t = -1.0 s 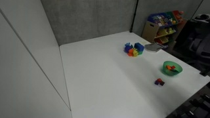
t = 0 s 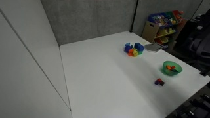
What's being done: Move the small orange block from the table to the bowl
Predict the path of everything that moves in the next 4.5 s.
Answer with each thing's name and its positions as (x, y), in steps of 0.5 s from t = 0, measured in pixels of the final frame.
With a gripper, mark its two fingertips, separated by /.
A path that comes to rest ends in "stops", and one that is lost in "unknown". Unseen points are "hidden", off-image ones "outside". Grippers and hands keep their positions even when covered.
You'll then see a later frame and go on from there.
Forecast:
gripper: (201, 33)/(196, 35) (190, 44)/(182, 46) (180, 55)/(171, 57) (174, 67)/(165, 69) (169, 73)/(161, 75) (167, 75)/(159, 78) (165, 75)/(157, 78) (164, 75)/(156, 79) (165, 77)/(158, 82) (162, 80)/(159, 81)

